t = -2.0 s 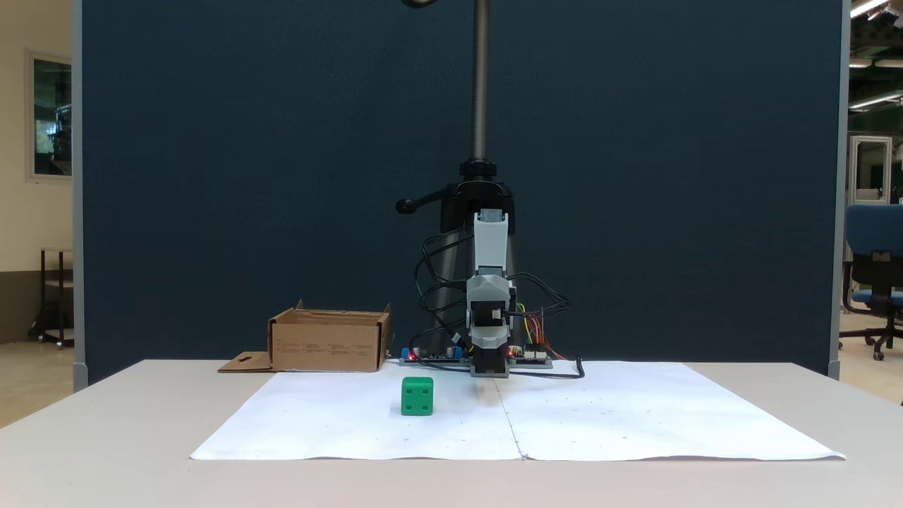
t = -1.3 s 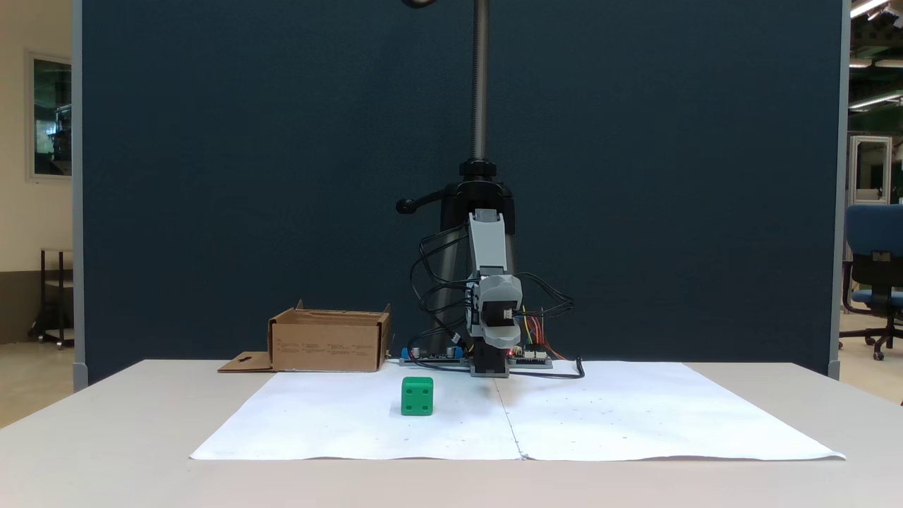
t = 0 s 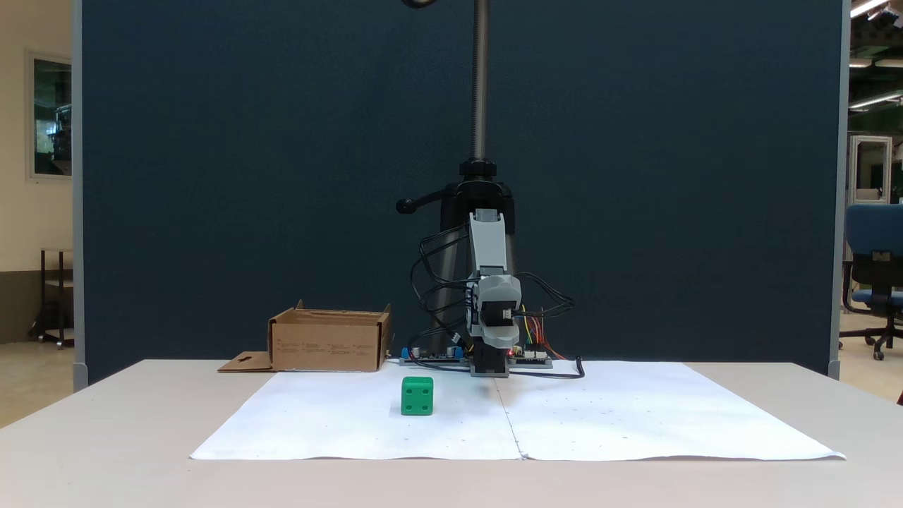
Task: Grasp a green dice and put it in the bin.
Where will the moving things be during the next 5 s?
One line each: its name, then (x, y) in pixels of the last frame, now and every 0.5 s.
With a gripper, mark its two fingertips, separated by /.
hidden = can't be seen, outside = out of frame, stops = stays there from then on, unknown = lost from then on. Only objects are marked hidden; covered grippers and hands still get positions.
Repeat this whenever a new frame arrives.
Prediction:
gripper: (511, 267)/(513, 313) (509, 300)/(509, 340) (509, 274)/(507, 307) (477, 310)/(475, 327) (441, 322)/(442, 334) (429, 345)/(433, 349) (424, 376)/(431, 372) (423, 390)/(426, 383) (412, 400)/(415, 394) (407, 411)/(412, 404) (406, 420)/(411, 410)

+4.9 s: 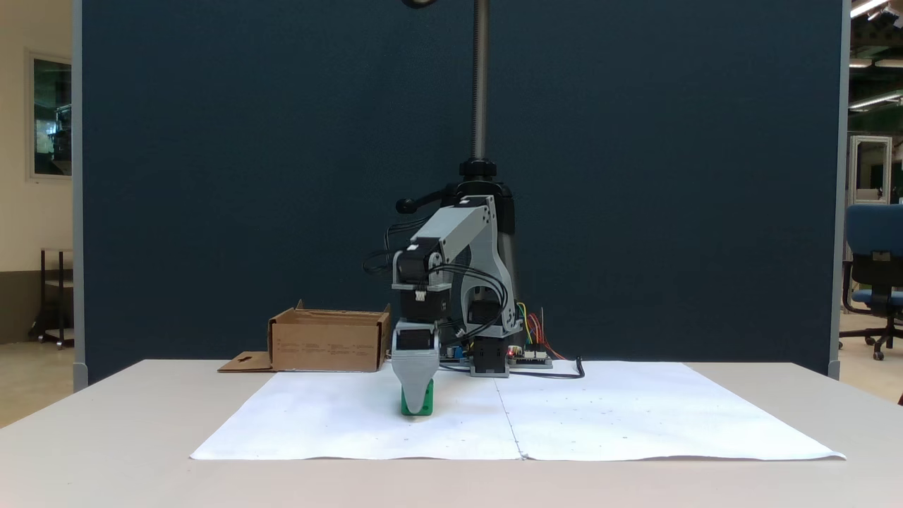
green dice: (418, 397) (418, 397) (418, 397) (418, 397) (418, 397) (418, 397) (405, 354) (316, 277) (320, 306) (319, 332) hidden
gripper: (409, 420)/(413, 410) (398, 418)/(404, 410) (399, 423)/(405, 414) (400, 426)/(405, 417) (403, 427)/(407, 419) (402, 426)/(405, 421) (376, 363)/(385, 367) (278, 262)/(294, 276) (286, 306)/(303, 315) (277, 301)/(306, 316) (250, 264)/(279, 289)

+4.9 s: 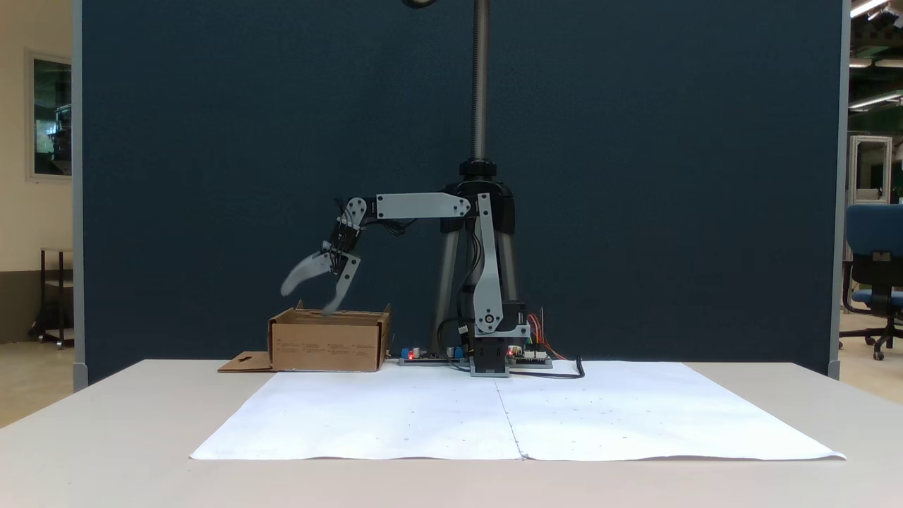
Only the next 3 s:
gripper: (264, 278)/(293, 297) (244, 188)/(260, 232) (392, 209)/(403, 259) (445, 336)/(455, 372) (449, 279)/(452, 325) (486, 254)/(487, 301) (492, 249)/(495, 297)

